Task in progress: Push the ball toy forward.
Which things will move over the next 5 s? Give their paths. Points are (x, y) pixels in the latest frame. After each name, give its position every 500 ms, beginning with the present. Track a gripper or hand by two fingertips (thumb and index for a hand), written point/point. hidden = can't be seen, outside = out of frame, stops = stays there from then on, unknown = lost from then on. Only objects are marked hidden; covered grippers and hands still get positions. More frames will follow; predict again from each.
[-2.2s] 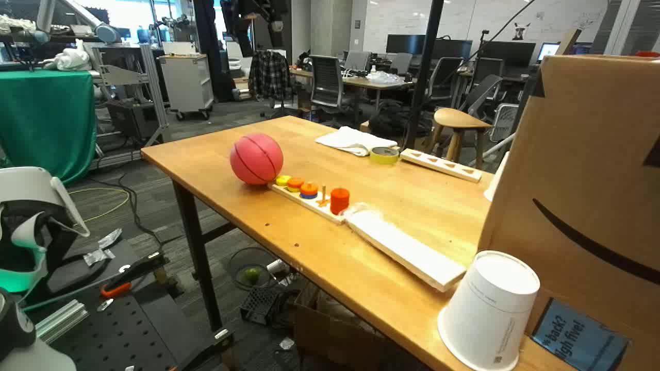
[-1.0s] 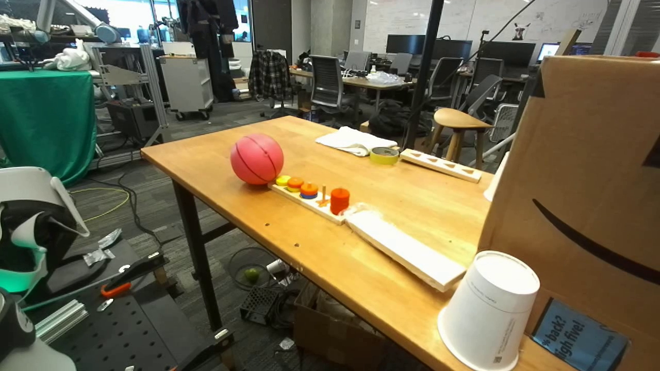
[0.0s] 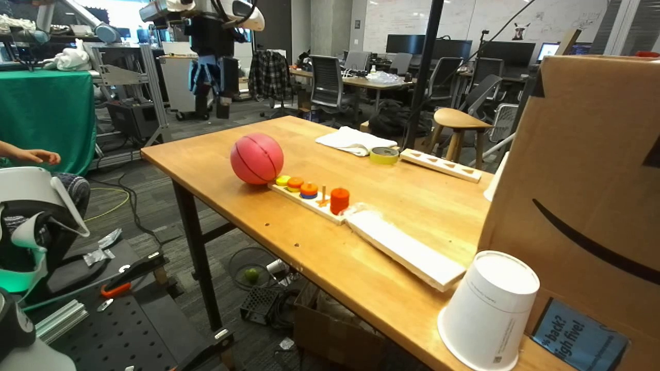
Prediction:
human hand: (42, 162)/(53, 163) (39, 161)/(52, 160) (46, 156)/(58, 154) (48, 151)/(58, 149) (42, 148)/(52, 146) (42, 145)/(50, 143) (39, 143)/(47, 141) (33, 140)/(42, 138) (10, 155)/(18, 155) outside outside
gripper: (223, 118)/(203, 116) (221, 124)/(200, 121) (218, 121)/(196, 118) (220, 132)/(196, 129) (225, 135)/(197, 127) (223, 127)/(195, 112) (258, 119)/(224, 114) (276, 116)/(242, 118) (269, 116)/(237, 120) (260, 131)/(230, 137) (236, 137)/(208, 143)

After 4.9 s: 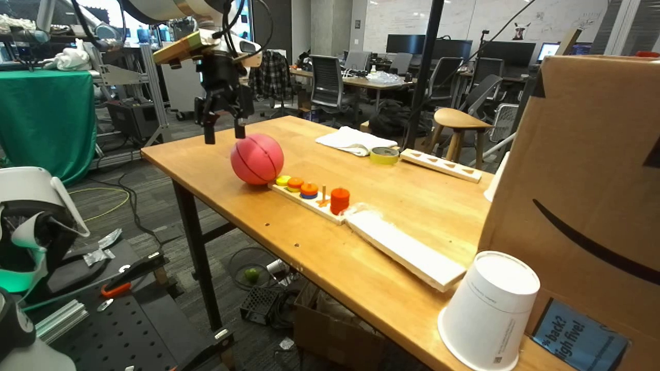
pink toy basketball: (257, 159) (257, 159) (257, 159) (260, 157) (268, 154) stops
gripper: (241, 138)/(213, 144) (230, 137)/(202, 142) (237, 143)/(210, 146) (248, 140)/(222, 142) (263, 129)/(239, 129) (274, 123)/(251, 120) (283, 111)/(260, 109) (263, 95)/(239, 101) (234, 128)/(213, 134) (222, 160)/(203, 163) (234, 162)/(216, 163)

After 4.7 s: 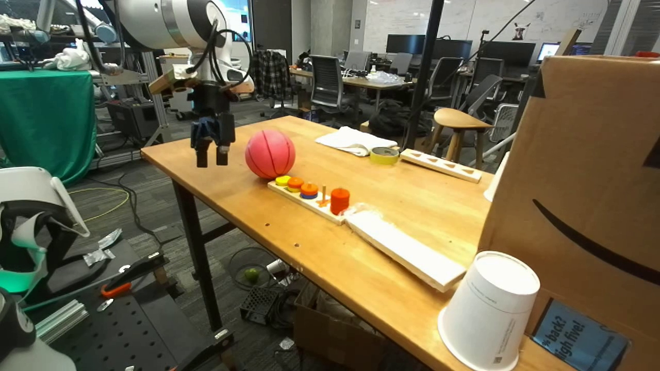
pink toy basketball: (270, 154) (274, 155) (283, 155) (306, 149) (338, 160) (363, 172) (357, 172) (348, 169) stops
gripper: (223, 165)/(204, 167) (244, 158)/(226, 158) (276, 157)/(257, 156) (310, 138)/(289, 139) (377, 129)/(348, 146) (390, 109)/(359, 139) (304, 87)/(280, 115) (254, 89)/(228, 102) (253, 100)/(223, 105) (273, 113)/(241, 116) (290, 136)/(259, 135)

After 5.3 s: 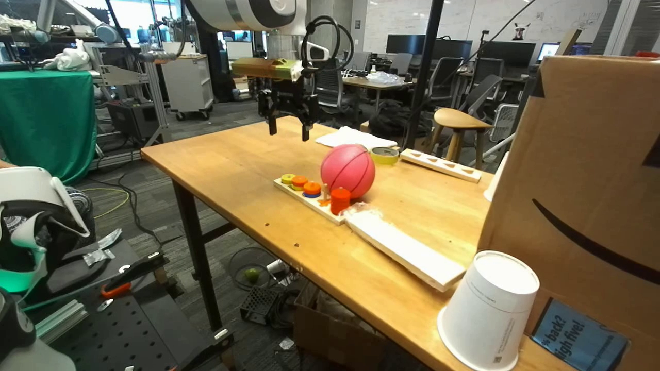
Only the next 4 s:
pink toy basketball: (348, 172) (349, 173) (348, 172) (345, 171) (346, 171) (354, 174) (395, 187) (432, 206) (449, 216)
gripper: (305, 140)/(275, 135) (334, 143)/(302, 136) (322, 145)/(291, 136) (314, 142)/(286, 129) (314, 144)/(287, 131) (318, 160)/(289, 147) (408, 147)/(365, 148) (469, 54)/(416, 77) (423, 48)/(379, 70)

